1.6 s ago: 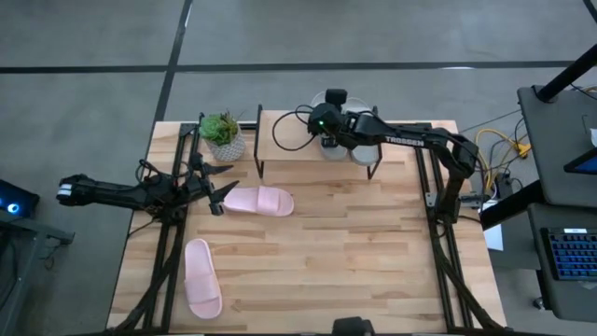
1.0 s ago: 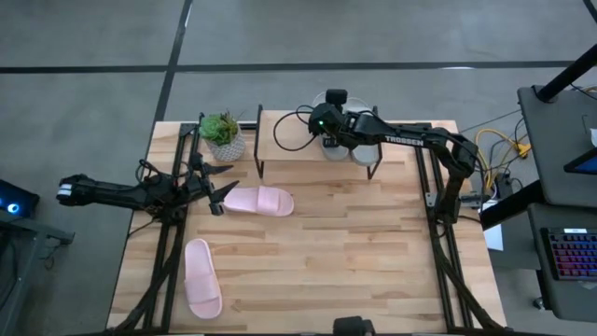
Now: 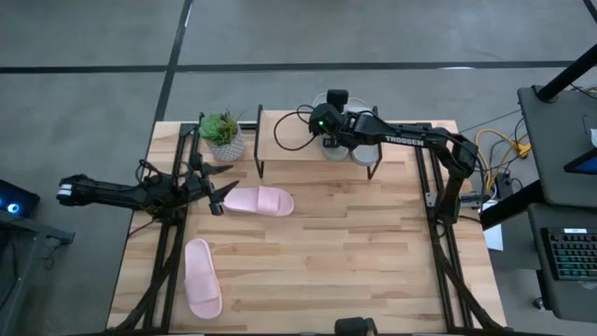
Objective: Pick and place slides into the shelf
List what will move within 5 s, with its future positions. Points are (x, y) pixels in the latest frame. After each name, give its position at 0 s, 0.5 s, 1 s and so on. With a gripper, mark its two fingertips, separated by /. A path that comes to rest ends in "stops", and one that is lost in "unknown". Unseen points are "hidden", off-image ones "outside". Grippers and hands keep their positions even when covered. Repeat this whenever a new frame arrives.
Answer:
robot's left gripper: (234, 167)/(239, 180) (234, 167)/(239, 180) (234, 167)/(239, 180) (234, 167)/(239, 180) (234, 167)/(239, 180) (234, 167)/(239, 180) (234, 167)/(239, 180) (233, 166)/(239, 179) (238, 170)/(242, 182) (249, 188)/(251, 195) (251, 198)/(254, 202)
robot's right gripper: (327, 113)/(328, 107) (330, 114)/(331, 106) (331, 115)/(333, 107) (331, 115)/(333, 108) (333, 118)/(336, 110) (331, 121)/(335, 109) (319, 136)/(323, 124) (326, 173)/(329, 160) (329, 190)/(331, 177) stops

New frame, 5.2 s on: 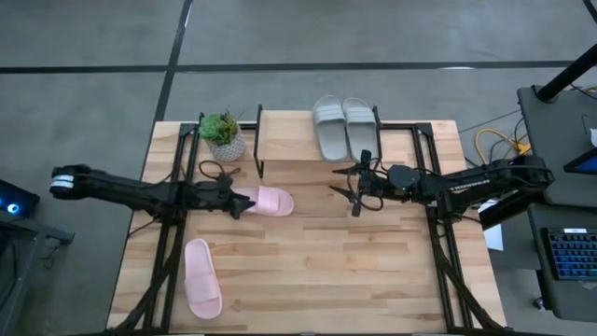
robot's left gripper: (251, 197)/(255, 201) (257, 200)/(263, 204) (265, 203)/(270, 207) (269, 212)/(269, 212) (266, 216)/(266, 216) (263, 220)/(263, 220) (264, 217)/(264, 217) stops
robot's right gripper: (328, 186)/(331, 173) (328, 186)/(331, 173) (329, 187)/(331, 174) (329, 187)/(331, 174) (329, 206)/(328, 193) (317, 226)/(313, 218) (299, 218)/(295, 212) (294, 220)/(289, 213) (292, 224)/(286, 218) (290, 219)/(287, 215) (290, 217)/(289, 216)

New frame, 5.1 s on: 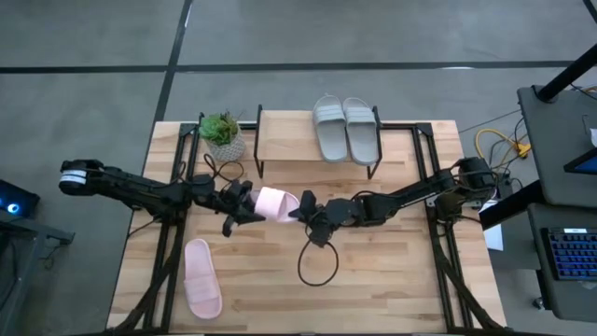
pink slide sandal: (266, 203) (273, 203) (281, 202) (286, 183) (290, 165) (293, 151) (297, 137) stops
robot's left gripper: (266, 213)/(265, 216) (268, 204)/(262, 221) (262, 197)/(254, 219) (249, 189)/(242, 213) (241, 162)/(246, 184) (237, 163)/(242, 185) (230, 165)/(235, 187) stops
robot's right gripper: (290, 214)/(289, 214) (294, 216)/(294, 215) (303, 219)/(302, 218) (309, 212)/(309, 211) (310, 174)/(310, 173) (299, 160)/(299, 159) (297, 163)/(297, 162) (300, 155)/(300, 155) (299, 153)/(299, 151) (299, 156)/(301, 153) (299, 162)/(303, 152)

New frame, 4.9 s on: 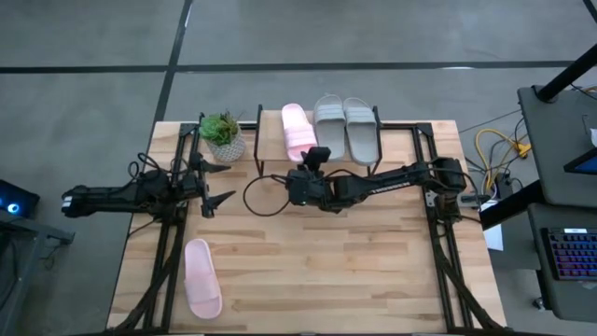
robot's right gripper: (298, 161)/(301, 152) (299, 170)/(304, 159) (296, 180)/(299, 167) (302, 162)/(303, 149) (305, 152)/(305, 139) (305, 147)/(305, 141) (306, 140)/(306, 140) (306, 137)/(306, 137) (309, 141)/(309, 141) (307, 146)/(307, 146) (305, 150)/(306, 147)

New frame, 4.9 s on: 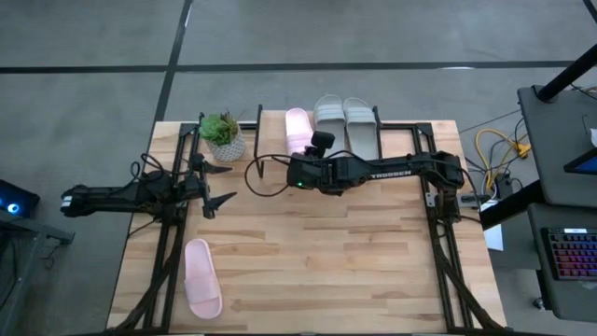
robot's left gripper: (232, 169)/(236, 191) (232, 170)/(236, 191) (232, 170)/(236, 191) (232, 170)/(236, 192) (236, 178)/(238, 198) (237, 184)/(238, 203) (225, 224)/(225, 236) (209, 250)/(212, 261) (208, 272)/(212, 287) (206, 280)/(211, 295) (209, 286)/(210, 292)
robot's right gripper: (305, 149)/(306, 148) (304, 153)/(308, 144) (303, 155)/(307, 142) (296, 165)/(300, 151) (304, 187)/(307, 178) (330, 180)/(334, 175) (333, 186)/(335, 181) stops

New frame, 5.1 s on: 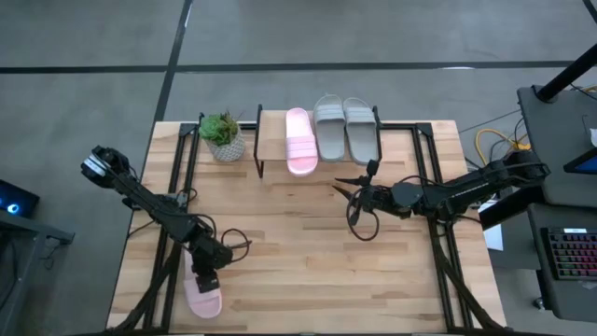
pink slide sandal: (202, 279) (211, 275) (243, 231) (248, 223) (254, 214) (252, 214) (258, 216) (264, 218) (267, 215) (272, 198) (278, 174)
robot's left gripper: (209, 287)/(209, 291) (214, 286)/(214, 286) (242, 244)/(242, 244) (251, 212)/(251, 212) (252, 213)/(252, 213) (252, 213)/(252, 213) (257, 215)/(257, 215) (264, 219)/(264, 219) (263, 213)/(263, 215) (258, 197)/(257, 216) (232, 168)/(236, 189)
robot's right gripper: (332, 185)/(334, 180) (332, 185)/(334, 180) (331, 186)/(332, 182) (326, 198)/(326, 192) (308, 220)/(305, 218) (292, 218)/(286, 218) (288, 228)/(282, 229) (288, 228)/(283, 229) (286, 226)/(285, 226) (290, 215)/(290, 215) (294, 196)/(294, 195)

